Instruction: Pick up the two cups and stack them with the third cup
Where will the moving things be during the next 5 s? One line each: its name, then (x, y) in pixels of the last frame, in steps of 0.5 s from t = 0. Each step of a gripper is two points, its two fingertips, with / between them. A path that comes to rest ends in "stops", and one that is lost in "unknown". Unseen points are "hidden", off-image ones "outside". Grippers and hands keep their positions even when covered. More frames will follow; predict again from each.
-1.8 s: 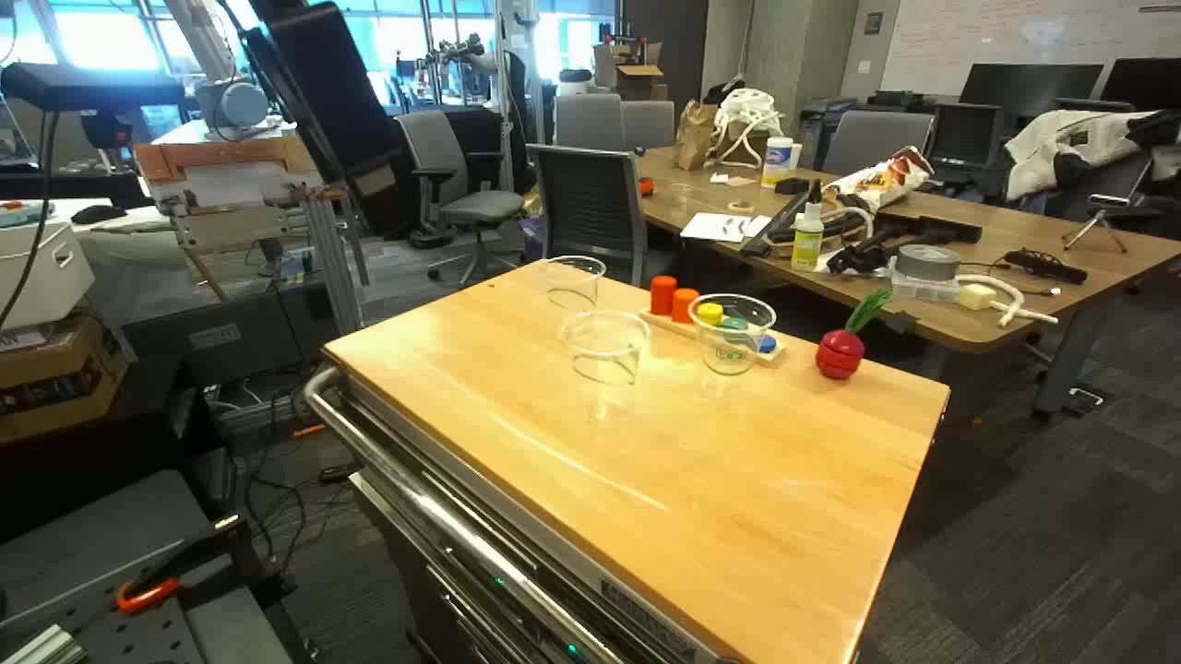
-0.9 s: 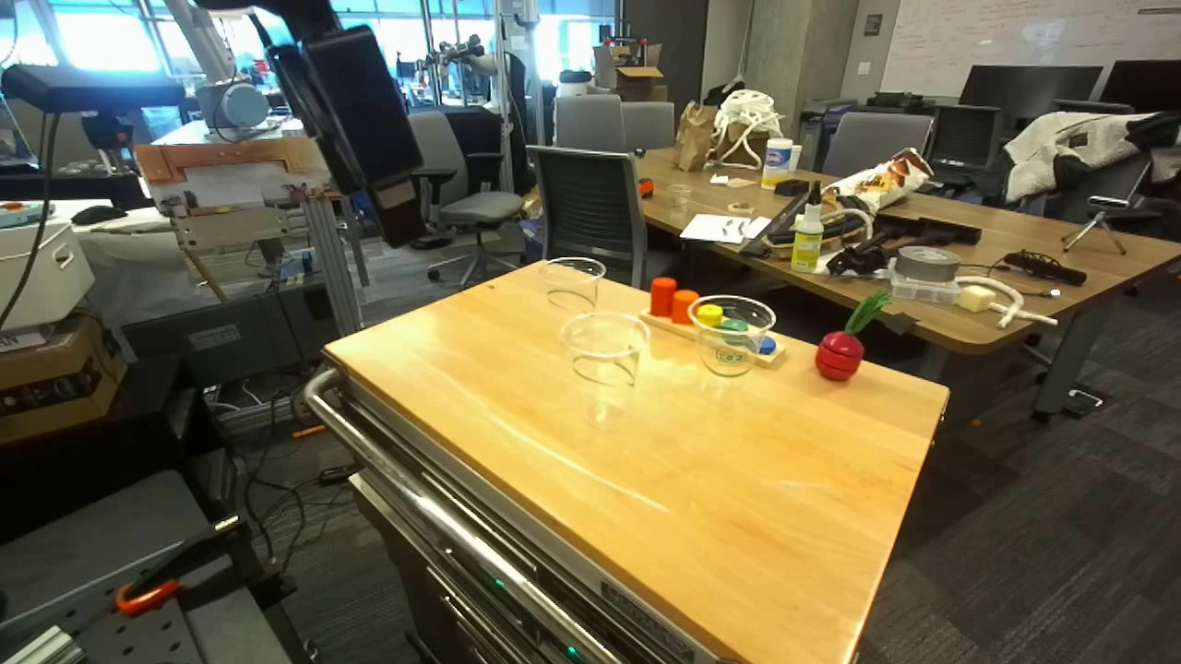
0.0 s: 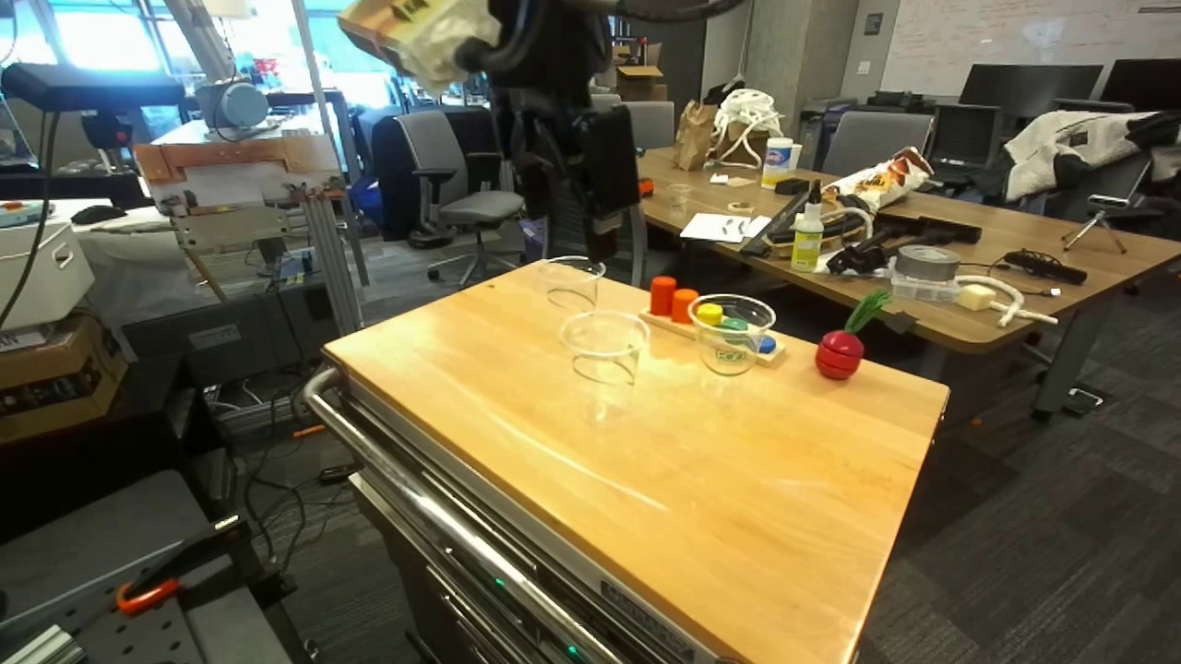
clear plastic cup: (605, 365) (605, 365) (605, 365) (605, 365) (605, 365) (605, 364) (605, 334) (611, 232) (617, 130) (674, 135) (737, 184)
gripper: (603, 258)/(543, 222) (674, 288)/(613, 256) (677, 335)/(619, 300) (656, 366)/(600, 328) (646, 381)/(599, 347) (629, 377)/(615, 367) (630, 359)/(625, 355) (591, 286)/(587, 283) (630, 92)/(626, 88) (707, 92)/(703, 89) (767, 153)/(763, 150)

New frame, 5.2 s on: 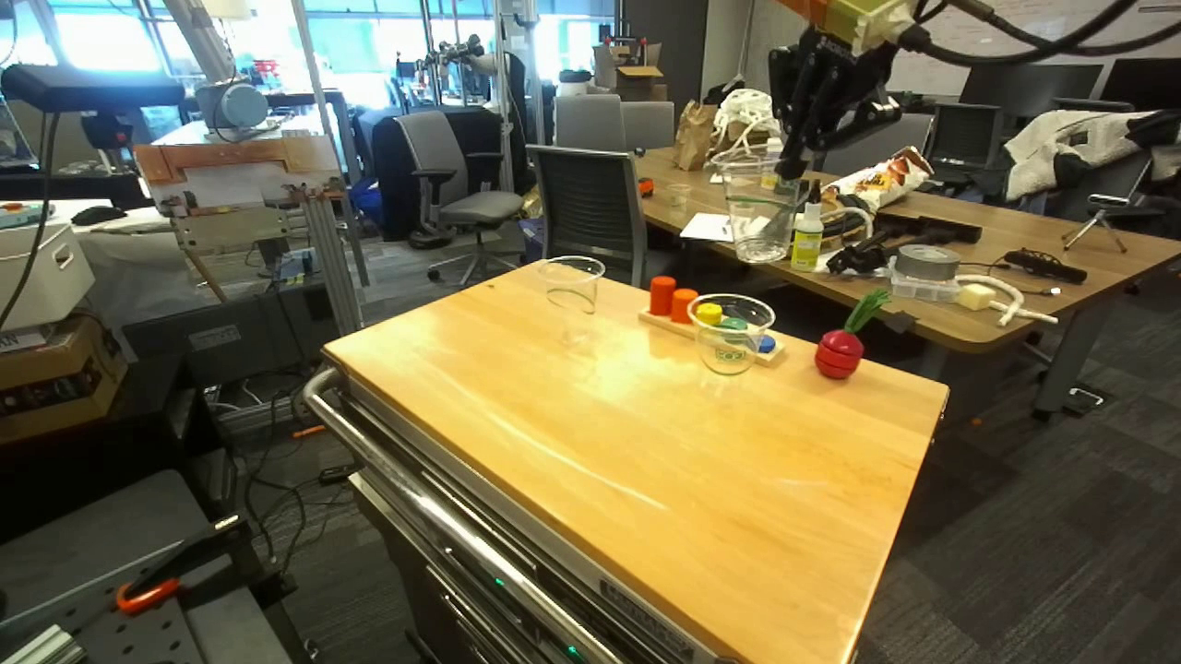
clear plastic cup: (762, 208) (764, 233) (768, 236) (745, 249) (723, 262) (722, 274) (727, 312) (729, 338) stops
gripper: (789, 180)/(785, 177) (793, 212)/(789, 209) (800, 217)/(796, 213) (771, 229)/(767, 226) (754, 245)/(750, 241) (752, 256)/(748, 253) (773, 282)/(757, 268) (820, 278)/(761, 239) (849, 194)/(757, 182) (725, 209)/(655, 202) (629, 232)/(577, 217)

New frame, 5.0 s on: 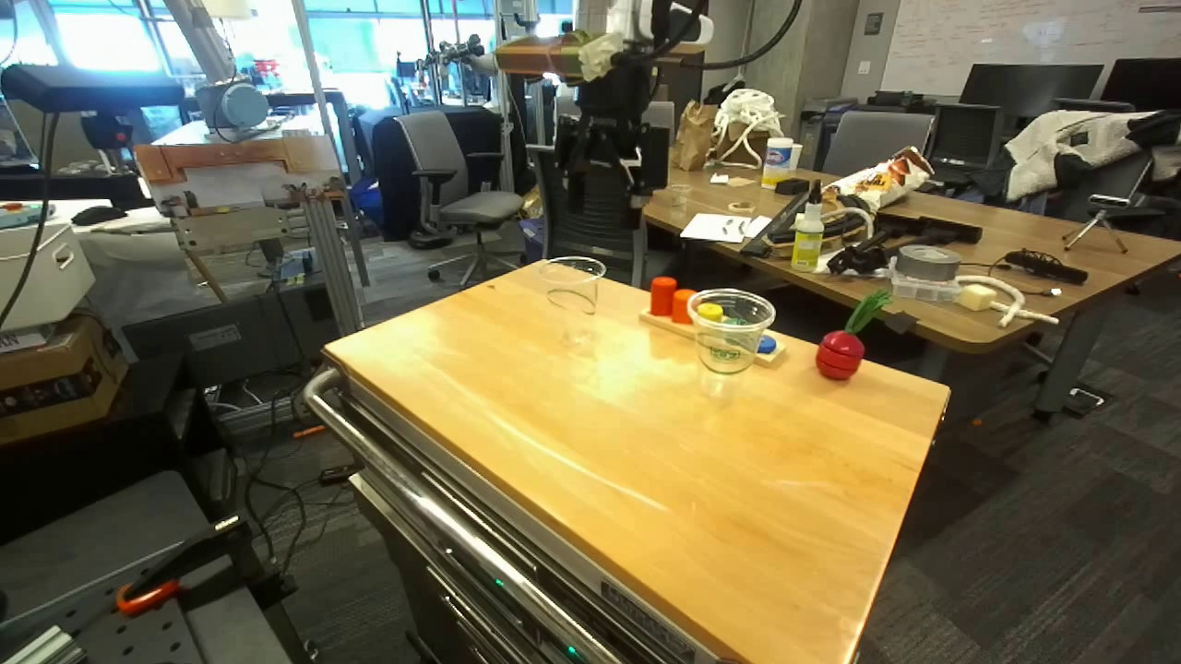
clear plastic cup: (574, 297) (574, 297) (574, 297) (568, 297) (572, 282) (580, 259) (619, 229) (674, 197) (705, 205) (724, 232) (733, 276)
gripper: (629, 232)/(577, 217) (613, 264)/(569, 243) (616, 305)/(576, 282) (595, 324)/(574, 311) (583, 312)/(580, 311) (591, 287)/(589, 286) (637, 199)/(634, 198) (697, 170)/(694, 169) (728, 221)/(725, 219) (754, 249)/(751, 247) (756, 251)/(752, 249)

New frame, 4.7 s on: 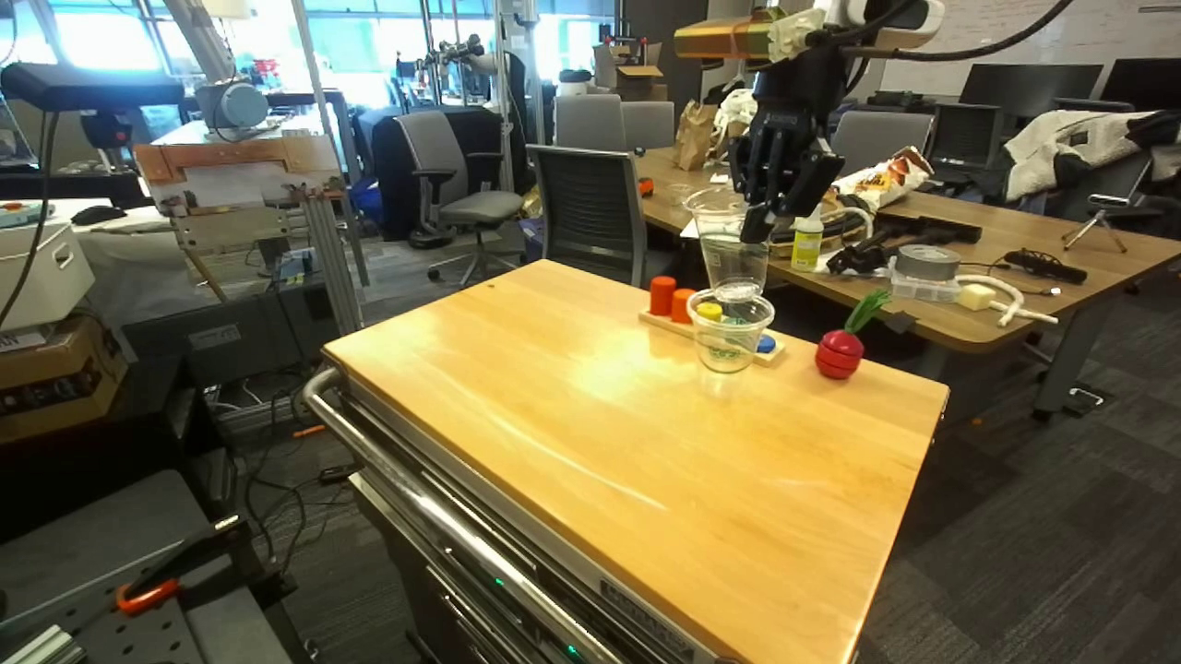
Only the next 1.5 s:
clear plastic cup: (733, 245) (733, 303) (733, 331) (733, 332)
gripper: (757, 249)/(753, 247) (756, 257)/(748, 254) (769, 248)/(727, 229) (796, 148)/(725, 135)

